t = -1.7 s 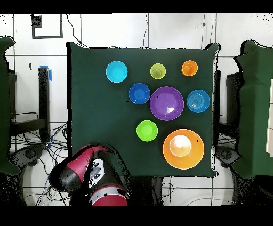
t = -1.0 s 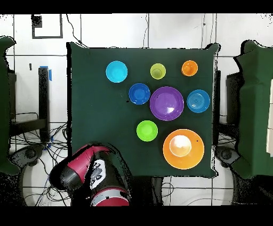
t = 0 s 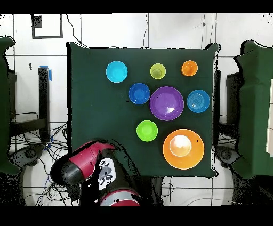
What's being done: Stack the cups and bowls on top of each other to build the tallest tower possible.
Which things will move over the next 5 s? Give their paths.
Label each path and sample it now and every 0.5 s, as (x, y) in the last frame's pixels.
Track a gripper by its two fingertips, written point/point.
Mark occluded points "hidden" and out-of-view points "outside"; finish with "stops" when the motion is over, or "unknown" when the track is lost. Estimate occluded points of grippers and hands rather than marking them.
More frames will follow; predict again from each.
gripper: (84, 153)/(92, 149) (87, 148)/(96, 145) (88, 140)/(97, 137) (90, 135)/(98, 132) (95, 130)/(102, 128) (99, 126)/(107, 124) (97, 124)/(105, 121) (101, 122)/(109, 120) (110, 119)/(118, 117) (117, 117)/(125, 115) (120, 121)/(128, 119)

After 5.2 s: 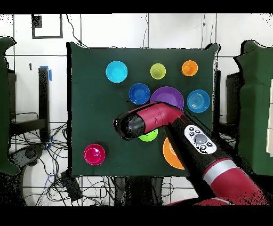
gripper: (121, 122)/(129, 121) (123, 124)/(131, 122) (121, 128)/(129, 126) (120, 131)/(128, 128) (120, 130)/(128, 127) (123, 123)/(130, 120) (118, 112)/(125, 109) (104, 106)/(111, 101) (93, 97)/(100, 92) (95, 90)/(102, 86) (97, 84)/(105, 80)

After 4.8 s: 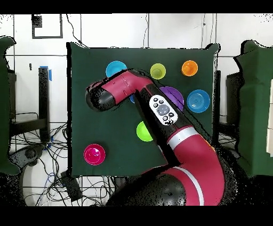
gripper: (96, 85)/(104, 81) (105, 85)/(112, 81) (110, 83)/(117, 79) (116, 81)/(123, 77) (122, 81)/(129, 78) (126, 83)/(133, 80) (128, 83)/(136, 79) (128, 83)/(136, 79) (128, 84)/(136, 80) (131, 87)/(138, 83) (134, 88)/(141, 84)

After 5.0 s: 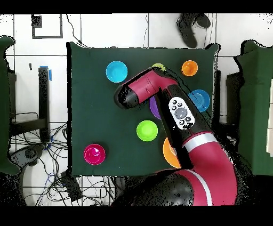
gripper: (134, 88)/(141, 84) (136, 89)/(143, 85) (136, 89)/(143, 85) (137, 91)/(144, 87) (135, 94)/(142, 90) (132, 98)/(139, 94) (132, 101)/(139, 97) (131, 103)/(138, 99) (133, 104)/(140, 100) (134, 104)/(141, 100) (133, 102)/(140, 98)

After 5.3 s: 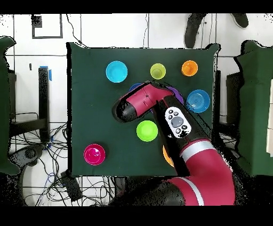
gripper: (131, 101)/(138, 97) (130, 101)/(137, 97) (130, 103)/(137, 99) (129, 106)/(136, 102) (128, 107)/(135, 104) (128, 107)/(135, 104) (132, 103)/(133, 103) (133, 102)/(133, 102) (133, 102)/(133, 102) (132, 101)/(132, 101) (125, 100)/(125, 100)

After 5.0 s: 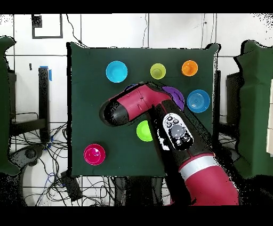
dark blue bowl: (134, 96) (129, 98) hidden (111, 121) (108, 125) (109, 130) (108, 135) (103, 140) (101, 142) (99, 145) (95, 147)
gripper: (125, 100)/(125, 100) (120, 104)/(120, 104) (113, 114)/(113, 114) (105, 124)/(105, 124) (97, 132)/(97, 132) (98, 136)/(98, 136) (101, 139)/(101, 139) (94, 146)/(94, 146) (92, 148)/(92, 148) (90, 150)/(90, 150) (86, 153)/(86, 153)

